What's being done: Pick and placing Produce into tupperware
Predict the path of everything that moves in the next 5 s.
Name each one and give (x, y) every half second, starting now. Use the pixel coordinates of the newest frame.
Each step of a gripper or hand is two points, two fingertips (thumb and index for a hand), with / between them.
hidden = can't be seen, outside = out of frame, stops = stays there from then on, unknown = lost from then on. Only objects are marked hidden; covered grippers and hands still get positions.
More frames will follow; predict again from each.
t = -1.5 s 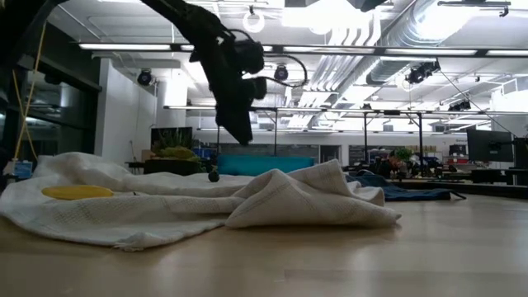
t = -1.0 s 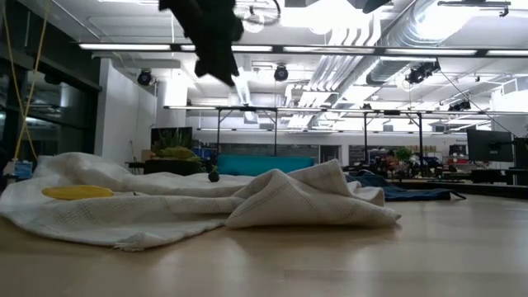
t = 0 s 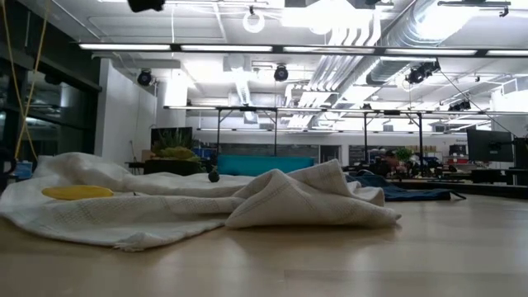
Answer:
robot's left gripper: (160, 9)/outside (115, 37)/(104, 18) (100, 89)/(89, 73) (103, 127)/(92, 115) (104, 165)/(91, 160) (102, 155)/(85, 147) (107, 143)/(92, 140) (104, 177)/(87, 182) (117, 176)/(101, 181) (122, 175)/(105, 179) (110, 192)/(93, 197)

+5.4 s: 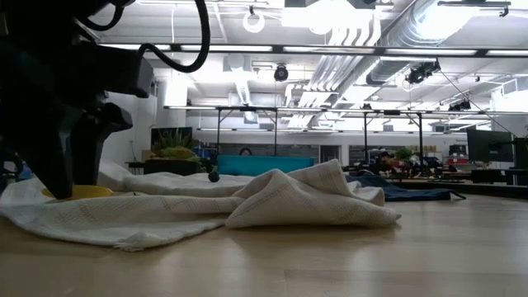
yellow produce slice: (78, 192) (75, 192) (74, 189) (113, 148) (191, 97) (235, 59) (244, 45) (240, 63) (238, 88) (248, 116) (257, 144)
robot's left gripper: (106, 194)/(90, 198) (97, 197)/(91, 198) (96, 197)/(93, 197) (130, 159)/(128, 159) (213, 101)/(213, 100) (238, 68)/(238, 67) (243, 43)/(243, 41) (238, 67)/(238, 66) (233, 79)/(234, 79) (247, 99)/(248, 99) (251, 138)/(251, 138)

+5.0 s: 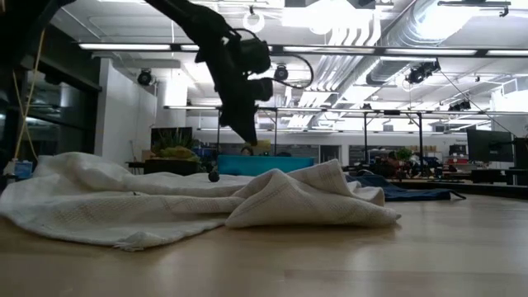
robot's left gripper: (251, 138)/(251, 138) (251, 152)/(251, 151) (251, 151)/(253, 150) (239, 141)/(240, 140) (230, 97)/(231, 95) (202, 46)/(202, 43) (128, 48)/(128, 44) (84, 48)/(83, 43) (18, 67)/(14, 60) outside outside
robot's right gripper: outside/(359, 6) outside/(359, 6) outside/(359, 6) outside/(359, 6) outside/(366, 4) outside stops

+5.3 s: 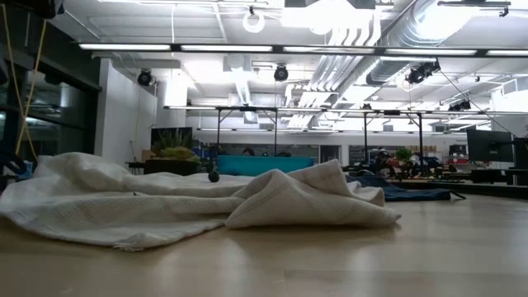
robot's left gripper: outside outside outside outside outside outside outside outside outside (9, 218)/outside outside
robot's right gripper: outside outside outside/(389, 1) outside/(391, 2) outside/(390, 2) outside stops

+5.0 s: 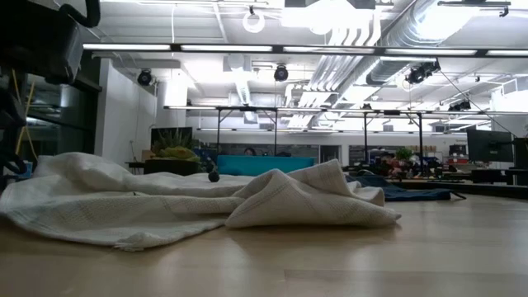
robot's left gripper: outside outside outside outside (53, 166)/(46, 156) (213, 91)/(218, 77) (271, 59)/(278, 46) (271, 48)/(275, 39) (259, 40)/(262, 34) (254, 52)/(257, 48) (250, 62)/(253, 59)
robot's right gripper: outside outside outside outside outside outside outside outside outside/(381, 0) (367, 18)/(371, 24) (368, 28)/(373, 33)

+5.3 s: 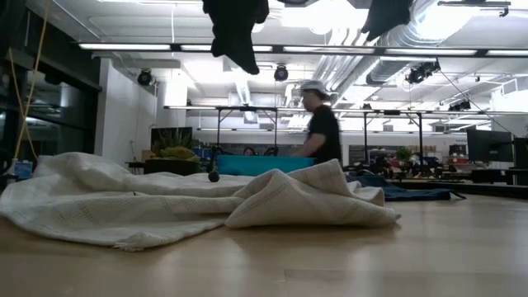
human hand: outside outside outside (275, 124)/(280, 127) (266, 124)/(271, 127) (256, 124)/(262, 126) (250, 126)/(256, 129) (245, 130)/(250, 133) outside outside outside
robot's left gripper: (247, 67)/(249, 65) (245, 72)/(247, 70) (242, 98)/(243, 96) (235, 124)/(236, 122) (234, 146)/(235, 145) (234, 152)/(235, 151) (239, 145)/(242, 142) (228, 98)/(232, 92) (190, 51)/(196, 42) (176, 33)/(182, 22) (178, 27)/(180, 14)
robot's right gripper: (362, 32)/(366, 40) (338, 56)/(341, 65) (317, 70)/(320, 79) (314, 70)/(319, 79) (313, 71)/(318, 80) (313, 71)/(318, 80) (313, 71)/(318, 80) (330, 66)/(331, 77) (348, 71)/(346, 87) (325, 27)/(327, 49) (315, 24)/(320, 44)

